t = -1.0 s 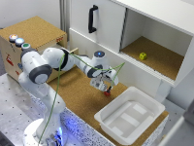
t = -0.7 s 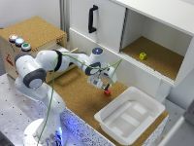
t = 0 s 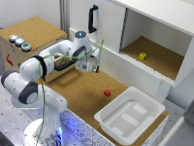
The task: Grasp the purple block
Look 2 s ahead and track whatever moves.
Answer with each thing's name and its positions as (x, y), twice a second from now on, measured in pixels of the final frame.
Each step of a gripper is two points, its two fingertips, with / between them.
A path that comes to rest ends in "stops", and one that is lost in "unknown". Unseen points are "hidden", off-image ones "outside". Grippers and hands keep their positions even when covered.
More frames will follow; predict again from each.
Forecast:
gripper: (96, 64)/(85, 62) (74, 47)/(63, 47) (59, 42)/(49, 46) (58, 45)/(49, 50) (60, 50)/(51, 55)

